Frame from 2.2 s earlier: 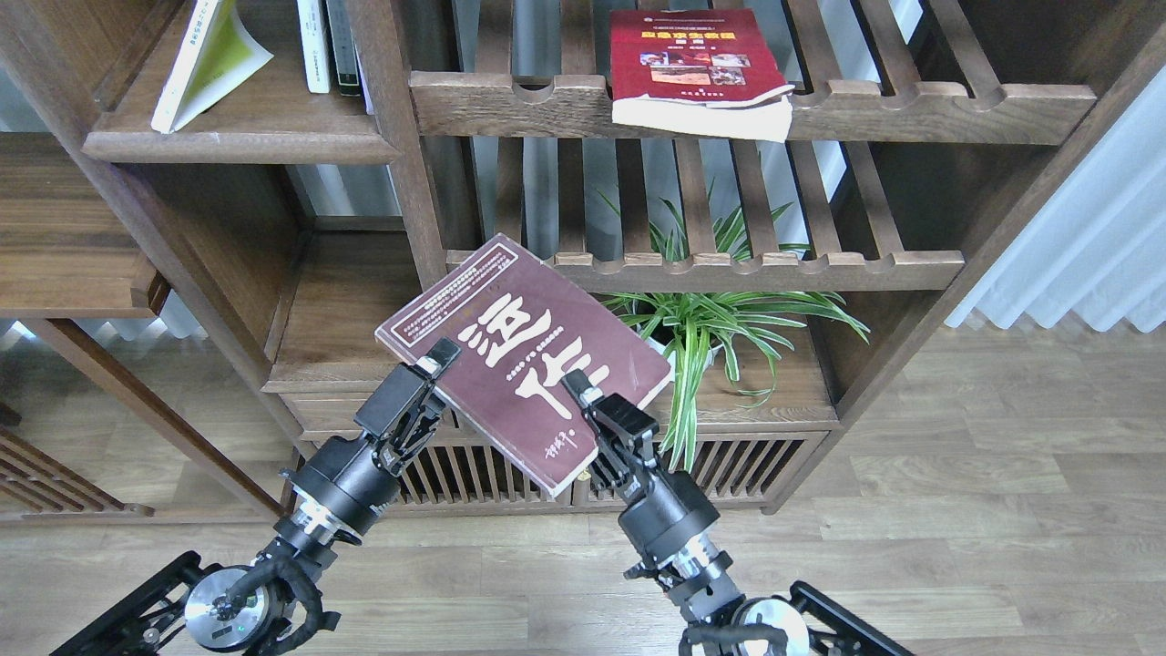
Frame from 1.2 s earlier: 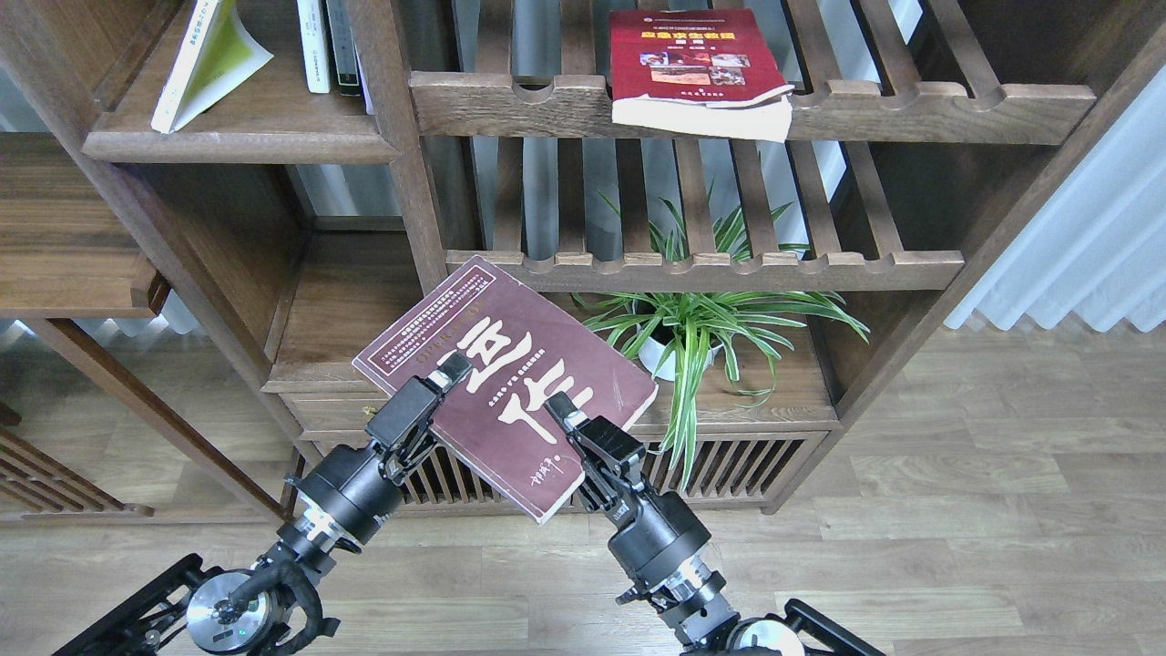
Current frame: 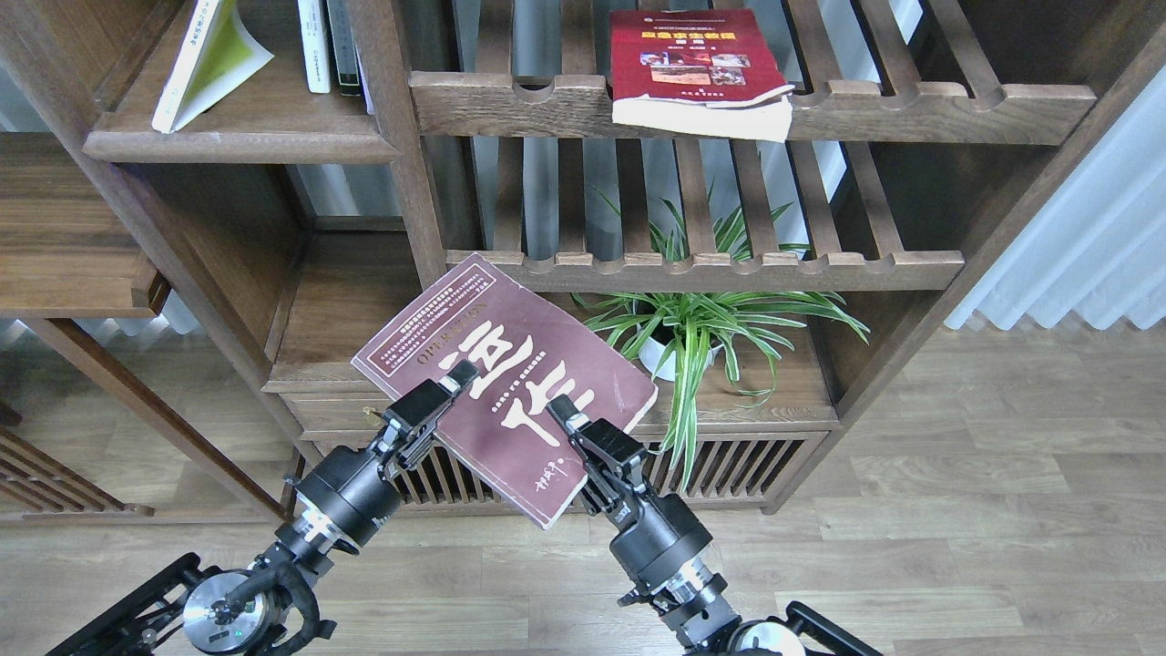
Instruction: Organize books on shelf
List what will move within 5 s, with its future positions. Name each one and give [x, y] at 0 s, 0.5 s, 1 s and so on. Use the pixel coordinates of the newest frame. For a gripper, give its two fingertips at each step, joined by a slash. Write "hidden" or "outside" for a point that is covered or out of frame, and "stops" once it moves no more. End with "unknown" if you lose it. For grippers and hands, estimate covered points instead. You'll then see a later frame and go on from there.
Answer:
maroon book with white characters: [505, 384] [495, 383] [465, 373] [373, 333] [294, 185] [268, 103] [273, 20] [91, 15] [23, 9] stops
robot's left gripper: [484, 377]/[488, 381] [482, 377]/[487, 381] [424, 362]/[428, 365] [362, 323]/[365, 326] [312, 202]/[313, 203] [232, 57]/[234, 59] outside outside outside outside outside
robot's right gripper: [558, 397]/[551, 402] [573, 384]/[525, 415] [591, 376]/[535, 411] [598, 376]/[541, 411] [601, 382]/[545, 417] [603, 385]/[547, 420] [602, 387]/[546, 422] [601, 387]/[545, 423] [596, 390]/[540, 426] [579, 389]/[522, 429] [532, 405]/[474, 455]

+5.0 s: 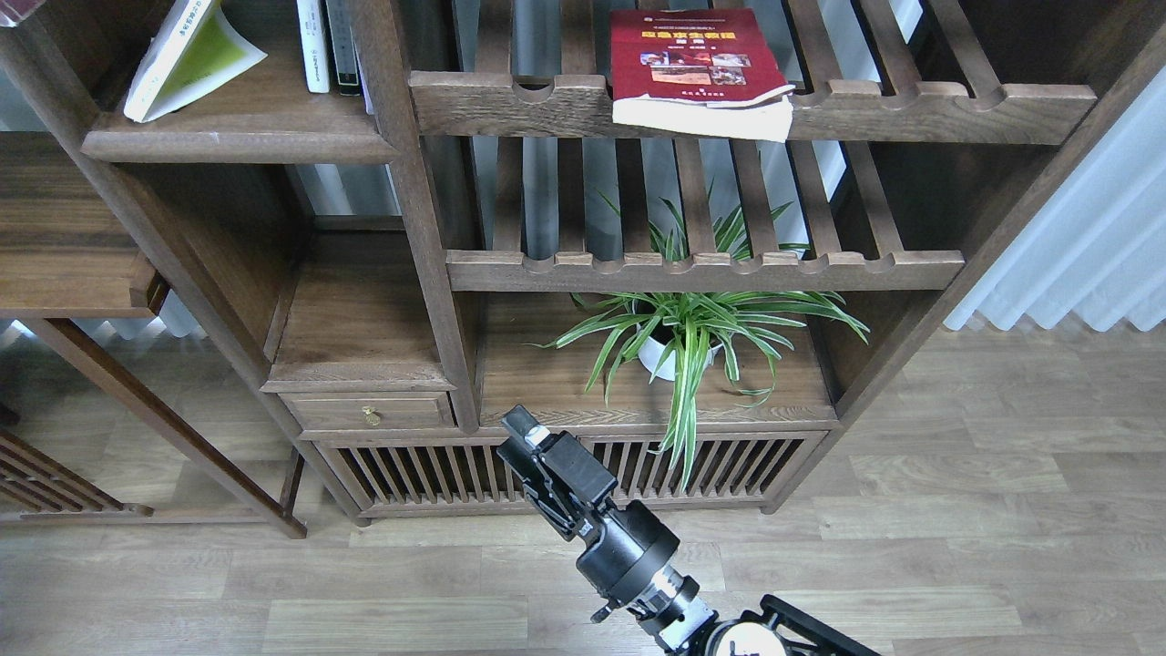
maroon book with white characters: [13, 5] [102, 11] [125, 5] hidden hidden hidden [129, 3] [144, 17] [128, 37] [142, 51] [140, 53]
robot's right gripper: [533, 404]/[475, 454] [513, 429]/[455, 483] [514, 434]/[456, 488] [515, 438]/[457, 491] [518, 440]/[461, 492] [518, 455]/[460, 508] [517, 456]/[461, 508] [521, 442]/[464, 492] [521, 443]/[464, 494] [529, 439]/[473, 487] [592, 360]/[532, 395]

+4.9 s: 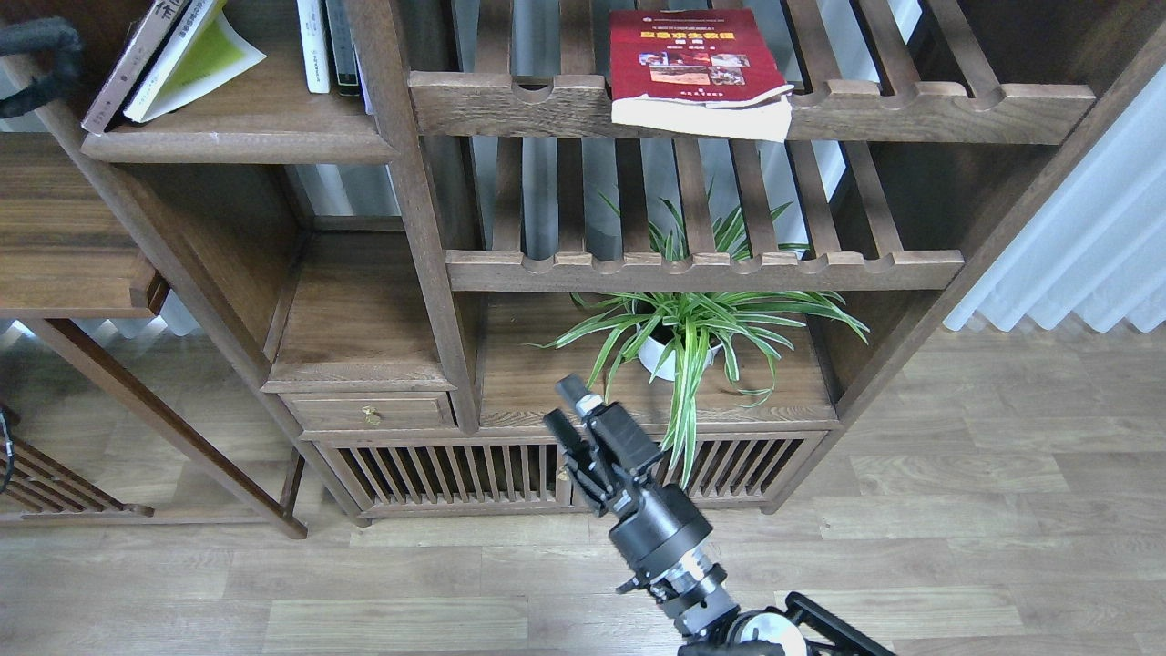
red book with yellow title: [700, 71] [700, 71] [700, 71] [700, 71] [700, 71] [700, 71] [700, 71] [702, 62] [712, 31] [714, 25] [677, 62]
robot's left gripper: outside outside outside outside [348, 80]/[445, 149] [377, 166]/[462, 229] [370, 167]/[455, 229] [348, 157]/[437, 217] [333, 152]/[424, 211] [324, 166]/[414, 216] [299, 167]/[387, 206]
robot's right gripper: [590, 369]/[531, 404] [624, 296]/[559, 328] [649, 221]/[577, 250] [706, 165]/[630, 188] [721, 134]/[643, 150] [698, 106]/[621, 126] [698, 73]/[621, 96] [724, 50]/[662, 68] [726, 27]/[723, 28] [724, 8]/[724, 8] [681, 66]/[681, 66]

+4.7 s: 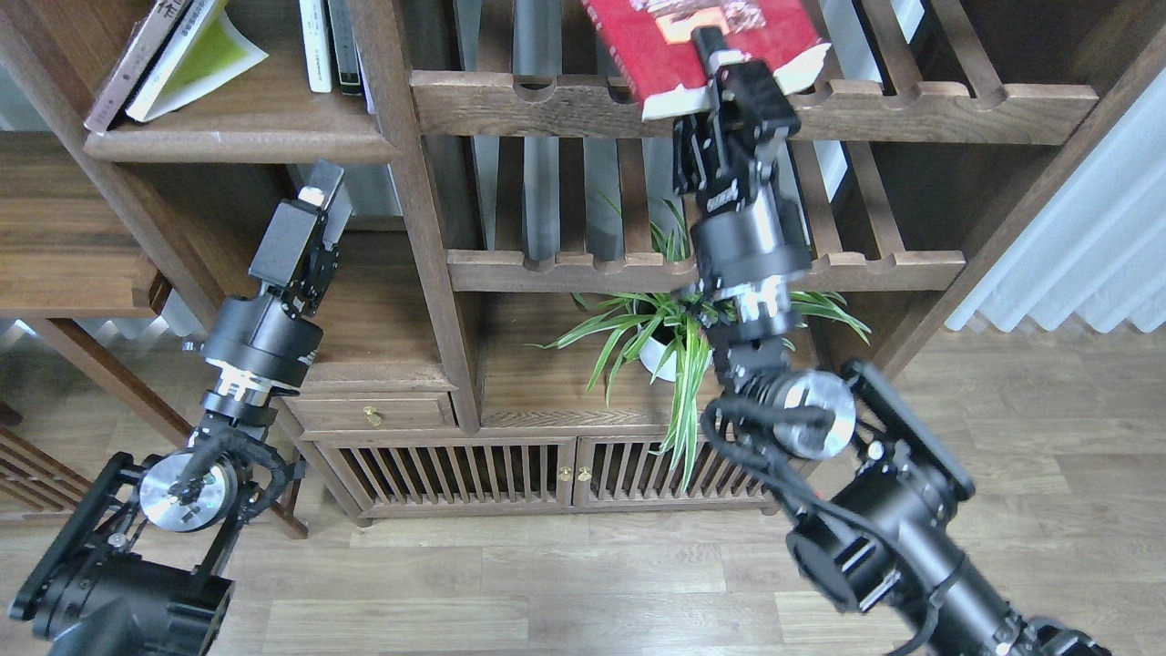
red book with yellow title: [703, 35] [654, 86] [604, 138] [562, 212] [546, 265] [534, 290] [537, 310] [541, 311] [533, 310] [514, 305] [445, 232]
robot's left gripper: [304, 162]/[396, 204] [304, 172]/[388, 212] [373, 212]/[444, 259] [432, 223]/[497, 275] [462, 231]/[523, 284] [486, 248]/[540, 296] [511, 279]/[515, 283] [522, 300]/[525, 303] [520, 306]/[520, 306] [489, 290]/[489, 290] [392, 228]/[392, 228]
robot's right gripper: [691, 44]/[691, 44] [635, 123]/[635, 123] [617, 194]/[616, 195] [576, 290]/[575, 291] [576, 301]/[574, 302] [552, 336]/[550, 337] [546, 349]/[544, 350] [563, 339]/[561, 340] [579, 331]/[549, 351] [595, 321]/[533, 362] [609, 322]/[547, 361]

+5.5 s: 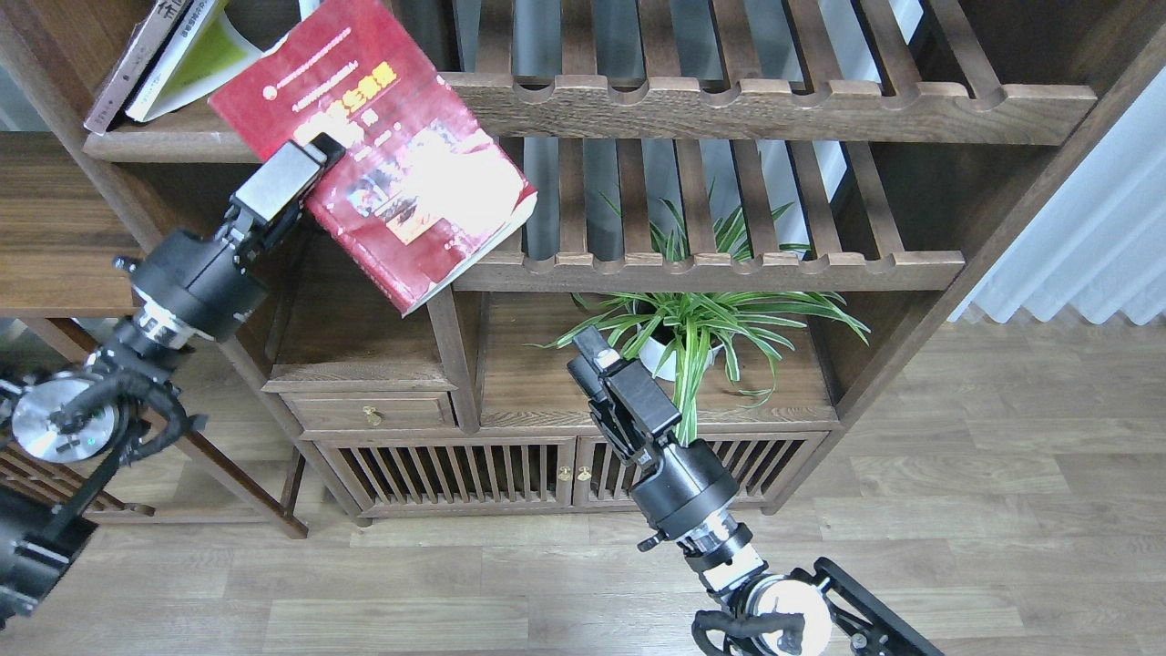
red book with yellow title: [373, 149] [296, 80] [185, 16] [109, 5] [70, 2] [82, 0] hidden hidden hidden [127, 14] [115, 34]
robot's left gripper: [361, 133]/[361, 133] outside outside outside outside outside outside outside outside outside outside
robot's right gripper: [608, 324]/[547, 363] [608, 324]/[547, 363] [605, 325]/[544, 366] [588, 313]/[526, 357] [556, 309]/[494, 358] [523, 321]/[460, 377] [476, 358]/[413, 423] [468, 362]/[403, 430] [467, 361]/[402, 430] [466, 362]/[402, 430] [461, 371]/[397, 439]

